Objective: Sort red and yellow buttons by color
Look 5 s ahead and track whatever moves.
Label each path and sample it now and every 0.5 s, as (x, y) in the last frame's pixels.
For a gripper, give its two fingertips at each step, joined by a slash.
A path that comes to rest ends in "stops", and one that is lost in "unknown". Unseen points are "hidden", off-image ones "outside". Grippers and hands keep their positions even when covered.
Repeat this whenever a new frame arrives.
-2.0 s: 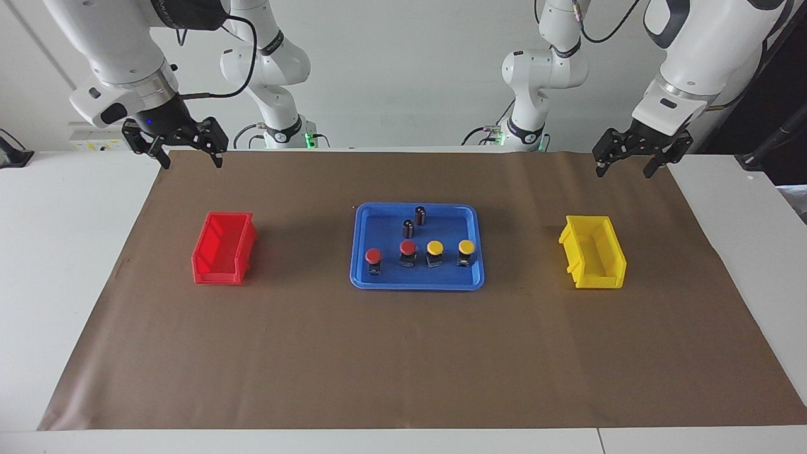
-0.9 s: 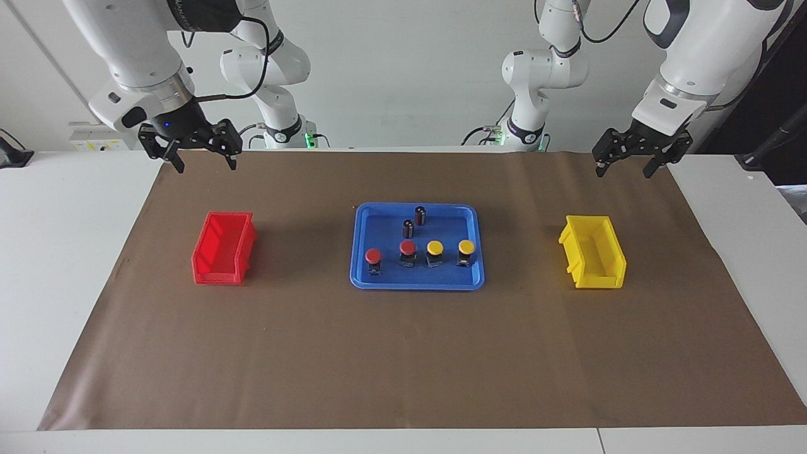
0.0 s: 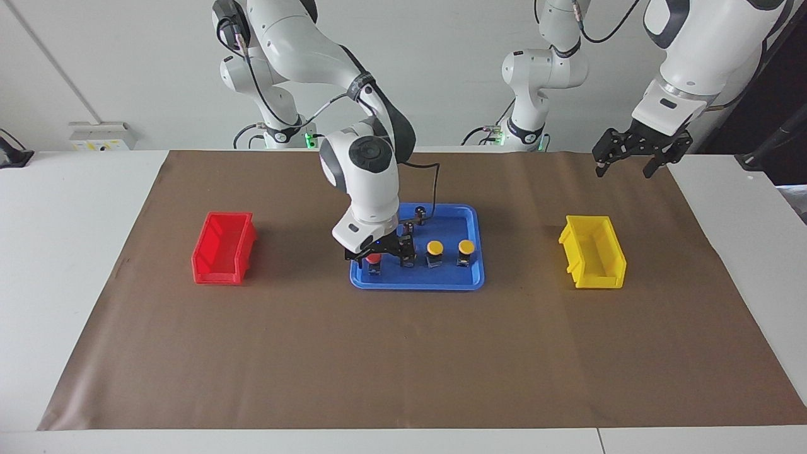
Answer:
red push button: (373, 261) (373, 261) (373, 261) (352, 250) (285, 222) (220, 229) (227, 234) stops
yellow push button: (465, 252) (465, 252) (465, 252) (465, 252) (465, 252) (465, 252) (465, 253) (503, 231) (557, 219) (596, 232) (590, 238)
robot's left gripper: (602, 173)/(646, 174) (602, 173)/(646, 174) (602, 173)/(646, 174) (595, 173)/(639, 174) (500, 213)/(537, 212) (456, 244)/(485, 242) (458, 249)/(476, 247) (477, 227)/(493, 225) (594, 211)/(611, 211) (595, 224)/(611, 224) (586, 232)/(601, 232)
robot's right gripper: (362, 267)/(399, 265) (354, 261)/(387, 260) (356, 258)/(383, 258) (361, 260)/(377, 259) (255, 210)/(273, 207) (208, 227)/(225, 224) (214, 234)/(230, 230) (211, 234)/(236, 228) (221, 222)/(263, 213) (373, 233)/(412, 232) (392, 253)/(425, 253)

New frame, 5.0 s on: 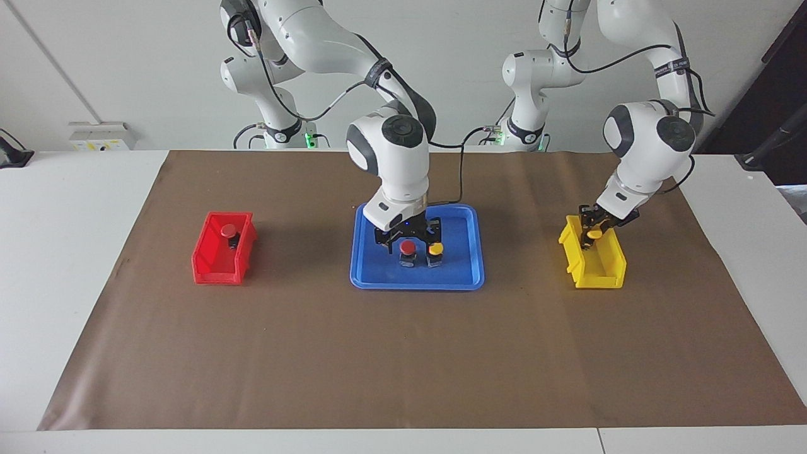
red push button: (407, 253) (407, 253) (407, 253) (369, 243) (266, 224) (224, 240) (216, 252) (221, 257) stops
yellow push button: (434, 253) (434, 253) (434, 253) (434, 253) (434, 253) (434, 253) (434, 254) (484, 251) (566, 247) (604, 253) (600, 256)
robot's left gripper: (587, 232)/(601, 232) (588, 230)/(614, 230) (606, 188)/(649, 189) (587, 200)/(629, 200) (456, 229)/(492, 224) (429, 245)/(462, 239) (424, 253)/(449, 248) (450, 250)/(465, 246) (597, 240)/(614, 239) (610, 250)/(626, 249) (596, 252)/(612, 252)
robot's right gripper: (392, 253)/(425, 253) (389, 257)/(417, 256) (391, 255)/(417, 254) (384, 249)/(400, 248) (217, 218)/(236, 215) (195, 243)/(212, 239) (205, 255)/(221, 251) (207, 261)/(228, 255) (181, 233)/(223, 222) (148, 163)/(197, 157) (149, 166)/(197, 163)

